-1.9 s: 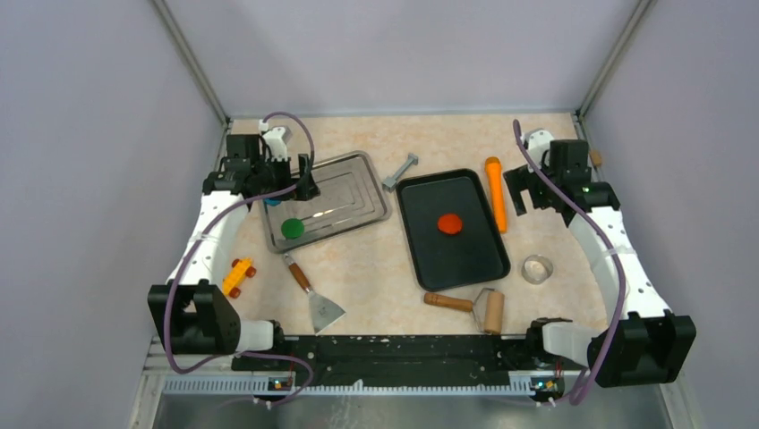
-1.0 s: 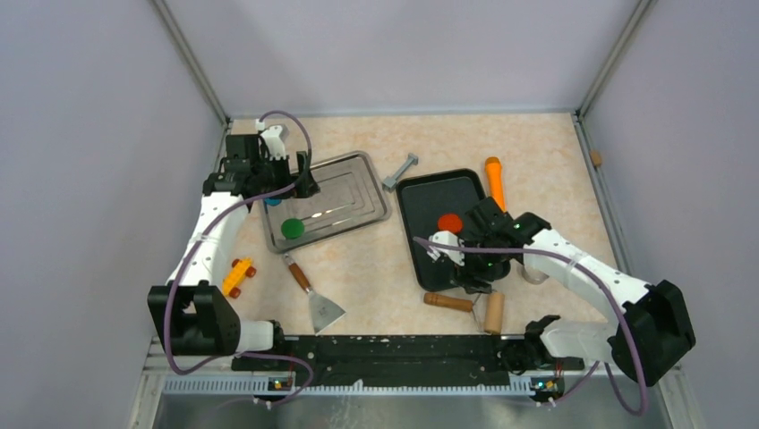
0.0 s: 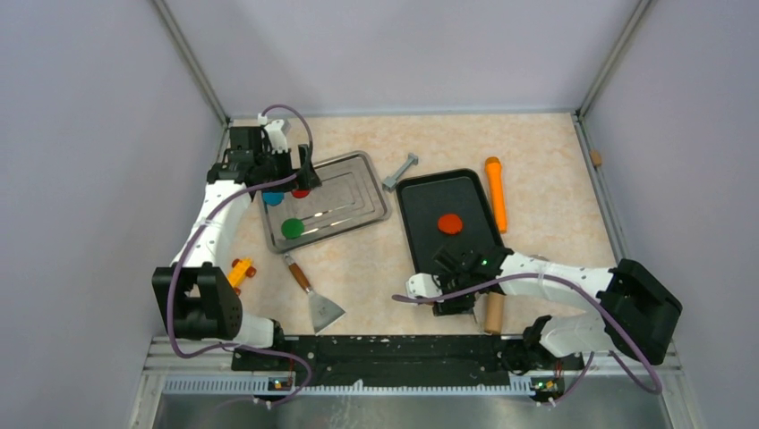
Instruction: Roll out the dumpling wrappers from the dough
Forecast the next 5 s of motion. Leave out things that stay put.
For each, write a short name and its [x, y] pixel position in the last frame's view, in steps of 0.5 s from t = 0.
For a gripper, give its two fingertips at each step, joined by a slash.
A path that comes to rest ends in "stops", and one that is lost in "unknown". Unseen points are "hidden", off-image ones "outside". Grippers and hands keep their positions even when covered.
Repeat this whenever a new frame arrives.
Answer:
wooden dough roller: [471, 308] [470, 294] [455, 213] [445, 158] [441, 136] [442, 141] [430, 164] [418, 193] [420, 201] stops
robot's left gripper: [291, 185]/[320, 183] [295, 184]/[322, 182] [332, 168]/[356, 176] [397, 132]/[413, 149] [420, 134]/[427, 140] [432, 149]/[435, 152] [426, 166]/[426, 166] [403, 199]/[403, 199] [410, 206]/[410, 206] stops
robot's right gripper: [451, 311]/[447, 296] [451, 304]/[450, 298] [439, 193]/[443, 187] [443, 114]/[450, 114] [437, 111]/[444, 112] [440, 120]/[447, 121] [431, 130]/[455, 128] [449, 166]/[454, 144] [429, 199]/[428, 183] [430, 200]/[430, 188] [431, 188]/[431, 179]

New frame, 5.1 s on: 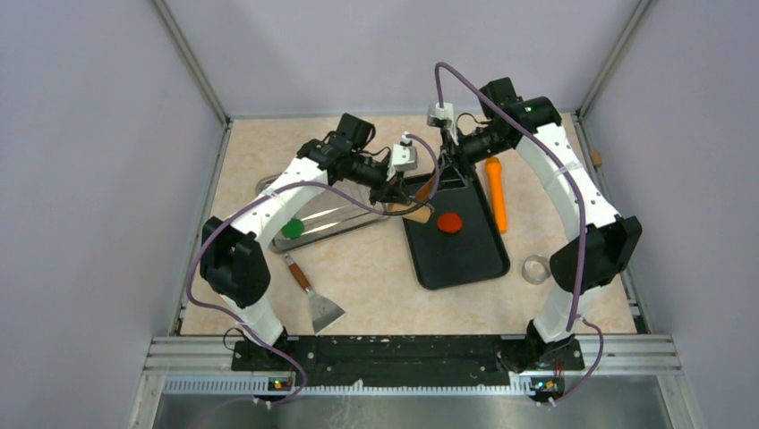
wooden dough roller: [423, 197] [435, 202] [446, 207] [458, 212] [469, 207] [474, 206] [476, 207] [474, 210] [468, 214] [460, 215] [465, 198]
robot's left gripper: [410, 201]/[410, 201] [411, 200]/[411, 200] [410, 193]/[411, 207] [431, 177]/[439, 203] [470, 183]/[476, 204] [477, 195]/[481, 210] [482, 202]/[484, 208] [478, 206]/[480, 212] [471, 206]/[474, 212] [460, 210]/[462, 216] [469, 189]/[472, 195]
robot's right gripper: [431, 188]/[431, 179] [430, 189]/[431, 180] [432, 192]/[434, 186] [465, 194]/[471, 196] [478, 190]/[483, 192] [482, 189]/[487, 192] [483, 193]/[489, 196] [481, 197]/[486, 201] [476, 198]/[481, 201] [464, 202]/[470, 205] [472, 179]/[477, 181]

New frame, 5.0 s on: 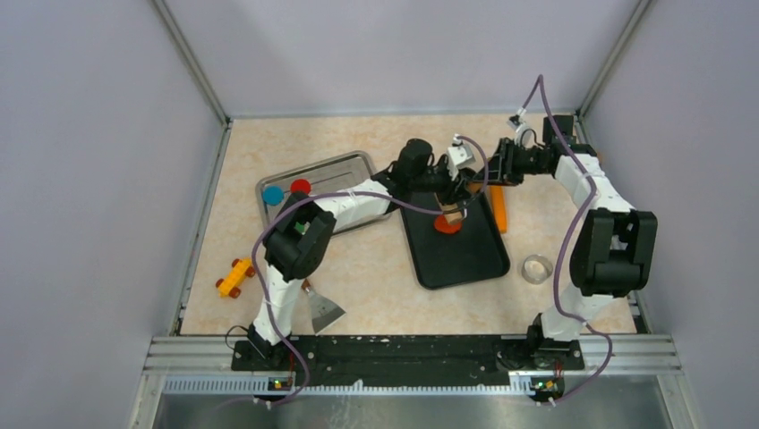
wooden dough roller: [465, 197] [467, 214] [457, 219] [459, 209] [464, 210] [454, 212] [461, 201] [476, 200] [480, 202] [471, 206] [469, 208]
robot's left gripper: [471, 190]/[474, 196] [470, 208]/[473, 214] [458, 214]/[461, 220] [468, 190]/[471, 196] [466, 205]/[469, 211] [454, 210]/[457, 215] [466, 199]/[469, 205] [483, 200]/[486, 205] [490, 196]/[492, 202] [474, 200]/[477, 206] [472, 204]/[476, 209]
robot's right gripper: [474, 180]/[478, 182] [475, 201]/[480, 202] [463, 207]/[468, 208] [471, 180]/[475, 181] [471, 197]/[476, 198] [459, 200]/[464, 202] [470, 189]/[475, 190] [483, 188]/[489, 189] [488, 184]/[494, 185] [472, 189]/[478, 189] [470, 191]/[476, 191]

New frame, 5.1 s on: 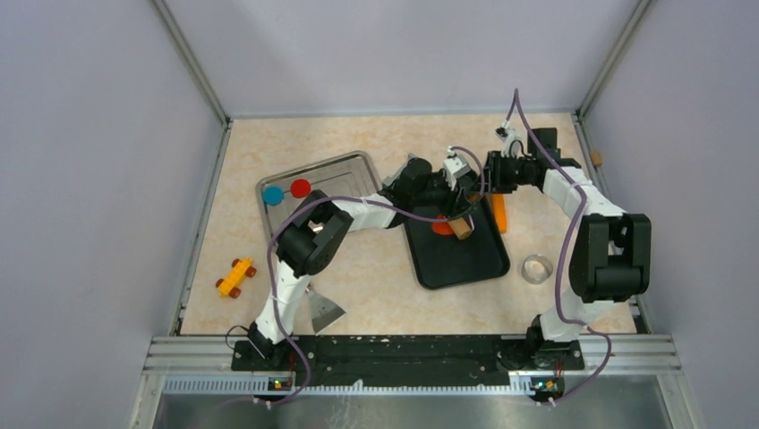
wooden dough roller: [470, 207] [476, 206] [469, 210] [455, 217] [458, 206] [462, 203] [461, 210] [457, 213] [465, 210] [476, 207] [485, 205]
robot's left gripper: [473, 204]/[477, 209] [481, 201]/[485, 206] [467, 205]/[471, 210] [458, 210]/[462, 216] [457, 201]/[460, 207] [468, 199]/[472, 205] [461, 205]/[465, 211] [458, 209]/[461, 215] [466, 204]/[469, 210] [478, 204]/[481, 209] [491, 203]/[494, 209]
robot's right gripper: [471, 191]/[477, 190] [478, 188]/[484, 187] [465, 192]/[471, 192] [458, 199]/[464, 199] [454, 188]/[459, 189] [465, 187]/[471, 187] [461, 193]/[466, 193] [459, 198]/[463, 198] [468, 193]/[473, 194] [478, 192]/[483, 193] [488, 192]/[495, 192]

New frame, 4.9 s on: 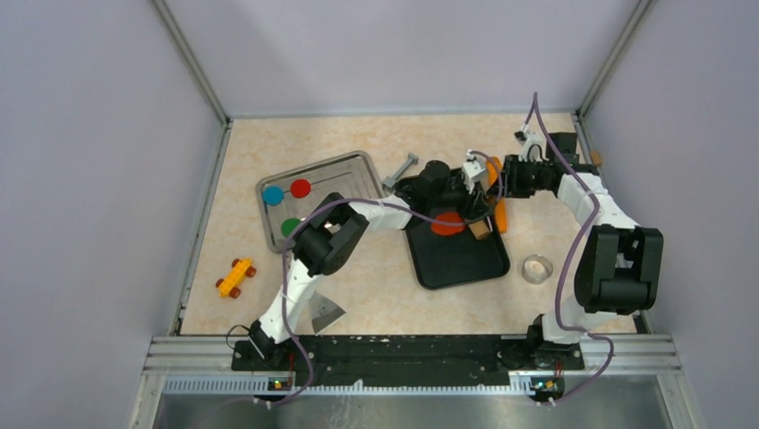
wooden dough roller: [485, 207] [485, 196] [476, 204] [468, 210] [462, 213] [462, 212] [468, 210] [473, 207] [456, 208] [447, 213] [447, 208]
robot's left gripper: [490, 204]/[493, 210] [487, 191]/[490, 197] [473, 203]/[477, 209] [468, 204]/[472, 210] [460, 209]/[464, 215] [463, 208]/[466, 214] [476, 203]/[479, 209] [474, 202]/[478, 207] [454, 203]/[458, 208] [445, 208]/[449, 213] [440, 210]/[444, 215]
robot's right gripper: [488, 193]/[494, 193] [484, 179]/[490, 178] [470, 193]/[475, 191] [465, 194]/[470, 192] [459, 199]/[463, 197] [461, 198]/[467, 197] [472, 192]/[478, 191] [469, 191]/[475, 189] [451, 192]/[456, 191] [443, 197]/[447, 196] [436, 199]/[440, 198]

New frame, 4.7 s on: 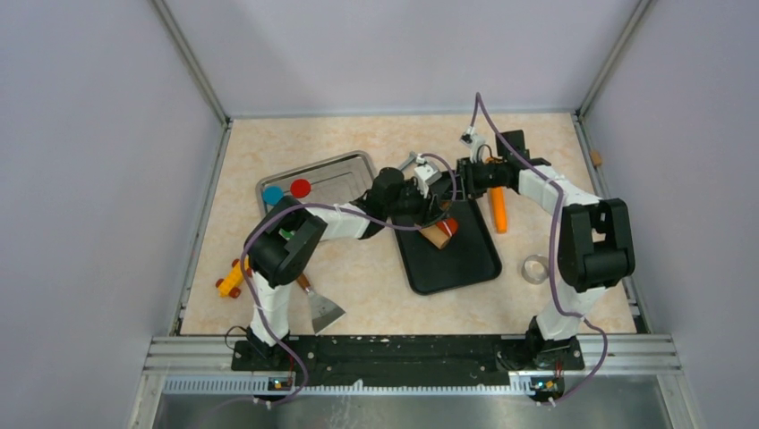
robot's left gripper: [443, 210]/[447, 215] [445, 199]/[450, 204] [453, 201]/[457, 206] [448, 207]/[452, 212] [451, 204]/[455, 209] [452, 203]/[456, 208] [446, 211]/[449, 217] [441, 213]/[445, 218] [438, 216]/[442, 221] [431, 223]/[435, 228] [429, 212]/[433, 218]
robot's right gripper: [441, 199]/[445, 198] [440, 186]/[445, 185] [449, 189]/[454, 188] [447, 195]/[452, 194] [448, 192]/[453, 191] [450, 191]/[455, 190] [444, 199]/[448, 198] [439, 201]/[444, 200] [436, 204]/[440, 202] [431, 212]/[435, 211] [429, 200]/[433, 200]

